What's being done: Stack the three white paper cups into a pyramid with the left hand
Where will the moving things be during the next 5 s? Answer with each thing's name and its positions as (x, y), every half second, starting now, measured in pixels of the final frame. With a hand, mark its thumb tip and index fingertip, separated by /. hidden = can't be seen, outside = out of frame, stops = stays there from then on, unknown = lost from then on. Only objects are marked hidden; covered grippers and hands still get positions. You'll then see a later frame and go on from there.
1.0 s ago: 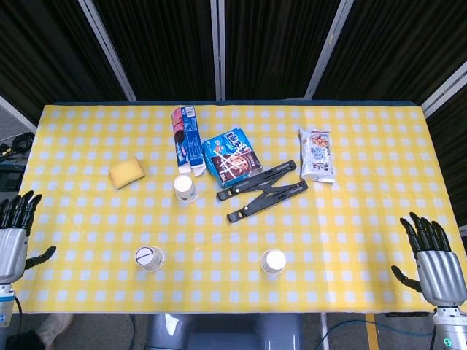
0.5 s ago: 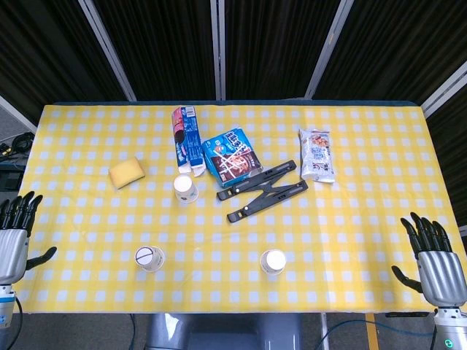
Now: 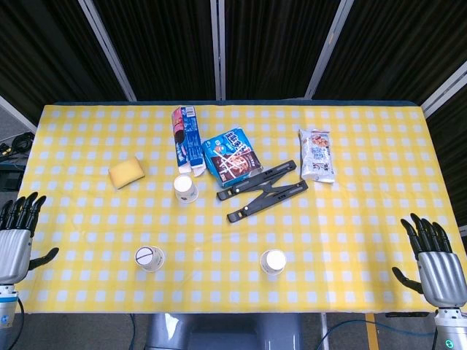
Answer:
white paper cup with black line: (150, 259) (150, 259) (150, 259) (150, 259) (153, 257) (153, 257) (181, 246) (223, 252) (249, 261) stops
left robot hand: (58, 249)/(45, 197) (61, 249)/(50, 198) (98, 262)/(111, 219) (129, 266)/(147, 232) (142, 265)/(157, 238) (142, 265)/(154, 243) (170, 253)/(183, 233) (212, 256)/(228, 238) (240, 265)/(260, 244) (238, 261)/(268, 229) (208, 227)/(235, 190)
right robot hand: (393, 268)/(402, 219) (394, 268)/(403, 220) (397, 268)/(407, 219) (400, 267)/(412, 218) (401, 267)/(414, 217) (401, 267)/(414, 217) (409, 263)/(424, 214) (421, 260)/(442, 212) (433, 259)/(458, 212) (434, 260)/(459, 213) (430, 261)/(454, 213)

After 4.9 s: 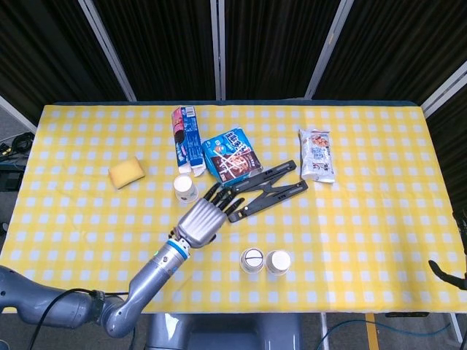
white paper cup: (185, 189) (185, 189) (185, 189) (186, 189) (187, 188) (201, 197) (244, 229) (267, 250) (268, 254) (272, 252) (271, 252)
left robot hand: (215, 236)/(243, 199) (186, 199)/(206, 161) (177, 192)/(192, 161) (174, 194)/(188, 165) (178, 192)/(190, 169) (192, 201)/(205, 182) (231, 232)/(248, 215) (255, 251)/(273, 235) (257, 256)/(277, 239) (261, 261)/(290, 234) (244, 249)/(277, 211)
right robot hand: (430, 261)/(454, 213) (430, 260)/(454, 212) (433, 258)/(457, 211) (432, 259)/(456, 211) (431, 259)/(456, 211) (431, 259)/(455, 212) (432, 260)/(458, 213) (438, 260)/(464, 214) stops

